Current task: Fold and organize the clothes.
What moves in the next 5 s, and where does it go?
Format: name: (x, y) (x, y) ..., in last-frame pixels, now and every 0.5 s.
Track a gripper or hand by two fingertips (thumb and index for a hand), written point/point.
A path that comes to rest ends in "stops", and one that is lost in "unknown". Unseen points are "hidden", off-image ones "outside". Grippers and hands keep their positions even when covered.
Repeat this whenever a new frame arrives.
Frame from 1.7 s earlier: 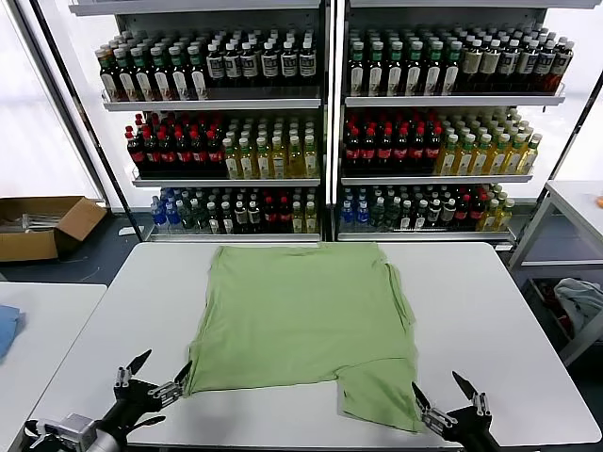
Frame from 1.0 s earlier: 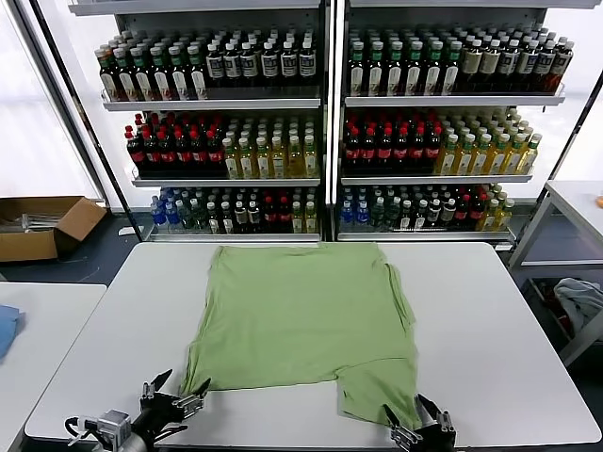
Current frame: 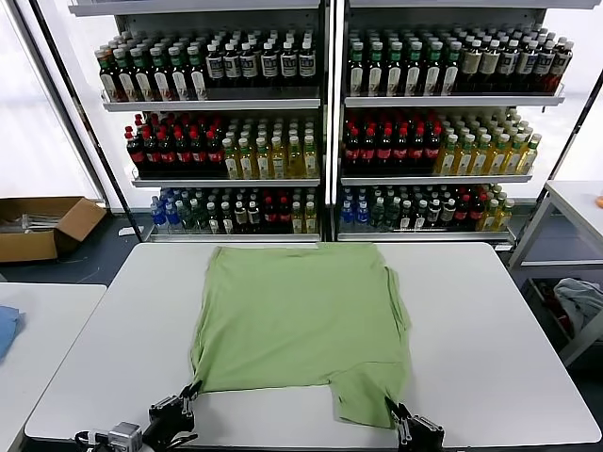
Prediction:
green polo shirt: (303, 326) (302, 331) (301, 336) (302, 324) (303, 312) (303, 312) (303, 312) (304, 313) (301, 326) (294, 350) (292, 354)
robot's left gripper: (197, 387)/(200, 387) (186, 394)/(189, 394) (191, 371)/(193, 371) (207, 333)/(209, 334) (203, 317)/(211, 318) (184, 321)/(211, 324) (187, 339)/(217, 342) (202, 346)/(213, 347) (200, 363)/(202, 364) (170, 405)/(180, 405) (136, 372)/(171, 376)
robot's right gripper: (388, 397)/(385, 398) (391, 420)/(389, 421) (397, 371)/(394, 371) (398, 311)/(396, 312) (384, 302)/(380, 303) (414, 301)/(392, 303) (419, 337)/(387, 341) (406, 355)/(394, 357) (405, 367)/(402, 367) (408, 393)/(402, 395) (433, 340)/(404, 347)

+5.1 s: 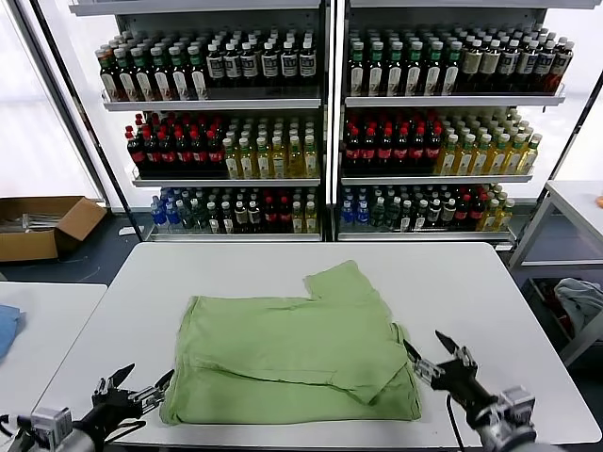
robot's left gripper: (139, 360)/(177, 366) (174, 310)/(205, 320) (183, 288)/(212, 297) (186, 298)/(214, 307) (196, 308)/(208, 312) (202, 309)/(204, 309) (204, 300)/(205, 301) (193, 321)/(195, 321) (193, 332)/(195, 333) stops
robot's right gripper: (434, 324)/(401, 333) (402, 276)/(375, 284) (379, 261)/(354, 268) (370, 269)/(346, 276) (359, 276)/(348, 279) (347, 268)/(345, 268) (356, 260)/(354, 260) (362, 299)/(360, 299) (375, 290)/(360, 292) (370, 282)/(343, 287) (351, 282)/(335, 285)

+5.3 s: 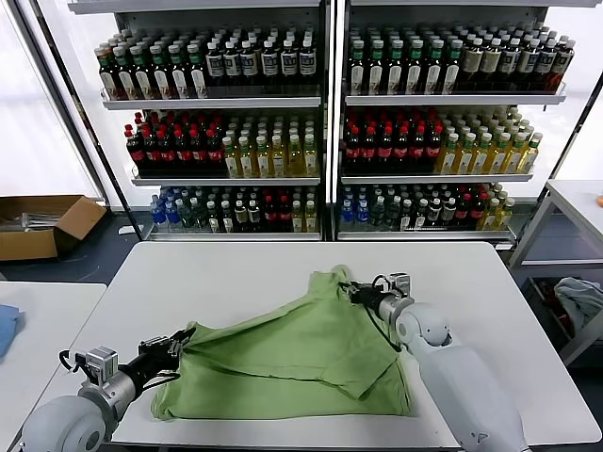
green polo shirt: (289, 358) (289, 358) (286, 365) (285, 371) (285, 376) (285, 376) (286, 376) (284, 376) (248, 367) (204, 356) (221, 359)
robot's left gripper: (193, 330)/(195, 330) (191, 329)/(193, 329) (181, 326)/(183, 326) (170, 343)/(173, 343) (151, 351)/(174, 355) (137, 366)/(177, 364) (158, 386)/(186, 380) (174, 379)/(179, 378) (117, 344)/(120, 343) (86, 302)/(89, 302) (176, 306)/(178, 306)
robot's right gripper: (346, 283)/(340, 284) (349, 282)/(347, 282) (354, 299)/(352, 299) (368, 332)/(366, 333) (399, 335)/(381, 340) (465, 315)/(428, 322) (493, 321)/(453, 326) (496, 313)/(455, 318) (489, 305)/(448, 311) (490, 302)/(449, 308) (475, 304)/(434, 311)

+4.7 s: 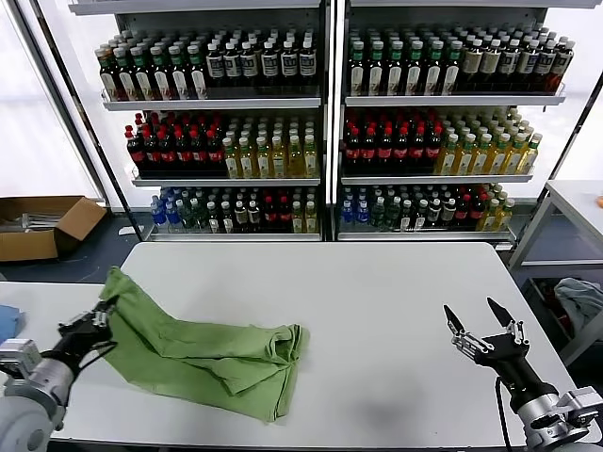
green polo shirt: (202, 355) (234, 362) (236, 367) (237, 369) (237, 369) (237, 369) (238, 369) (239, 369) (205, 360) (118, 342) (81, 335)
robot's left gripper: (120, 298)/(123, 298) (202, 314)/(204, 314) (253, 335)/(255, 335) (269, 358)/(286, 359) (209, 328)/(243, 329) (169, 341)/(201, 338) (176, 352)/(194, 350) (191, 357)/(201, 355) (168, 341)/(171, 341) (55, 314)/(58, 313) (47, 298)/(50, 297)
robot's right gripper: (485, 301)/(444, 307) (473, 306)/(432, 313) (464, 314)/(423, 321) (463, 314)/(422, 321) (463, 310)/(423, 317) (463, 310)/(423, 317) (464, 307)/(424, 313) (461, 306)/(421, 312) (466, 305)/(426, 310) (466, 304)/(426, 310) (475, 309)/(435, 313)

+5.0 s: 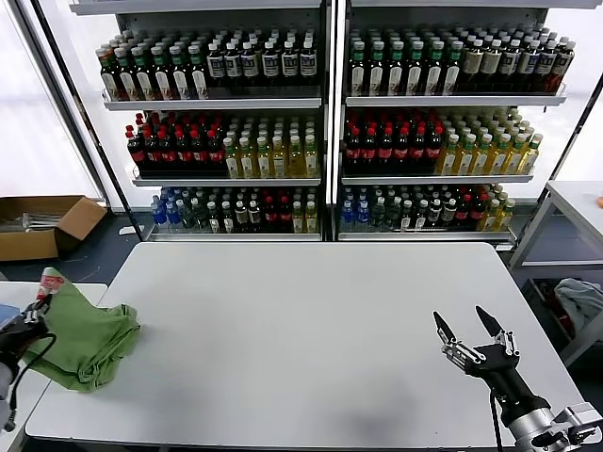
green polo shirt: (81, 335) (162, 337) (209, 342) (256, 347) (256, 347) (256, 347) (263, 348) (309, 348) (327, 348) stops
robot's left gripper: (47, 298)/(50, 297) (184, 308)/(187, 307) (282, 335)/(284, 335) (310, 331)/(321, 329) (254, 303)/(285, 298) (222, 304)/(256, 296) (207, 304)/(242, 295) (208, 304)/(243, 294) (205, 308)/(241, 298) (202, 310)/(237, 300) (198, 308)/(233, 298)
robot's right gripper: (475, 309)/(435, 313) (475, 312)/(434, 316) (476, 317)/(435, 321) (444, 322)/(405, 327) (377, 334)/(344, 339) (316, 348)/(294, 351) (306, 353)/(303, 354) (362, 353)/(360, 354) (393, 327)/(374, 333) (364, 322)/(331, 333) (364, 307)/(330, 316)

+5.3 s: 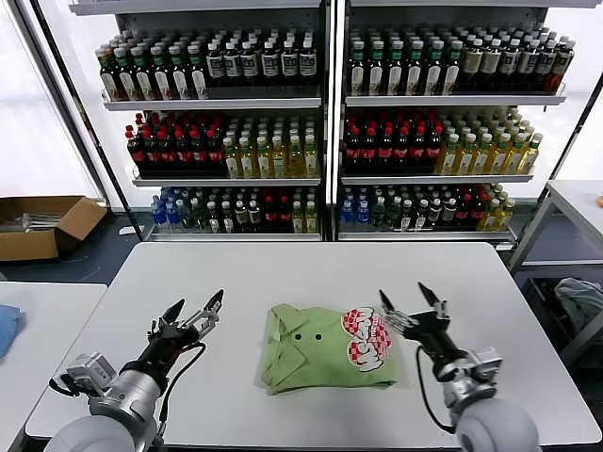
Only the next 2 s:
green polo shirt: (328, 348) (328, 348) (328, 348) (375, 337) (435, 324)
human hand: outside outside (537, 273)/(541, 281) (516, 277)/(522, 284) (491, 282)/(498, 288)
robot's left gripper: (187, 302)/(224, 294) (167, 295)/(206, 292) (147, 302)/(189, 302) (130, 306)/(174, 307) (124, 305)/(169, 307)
robot's right gripper: (413, 285)/(375, 292) (476, 308)/(435, 311) (471, 333)/(431, 339) (475, 345)/(433, 351) (475, 347)/(433, 354)

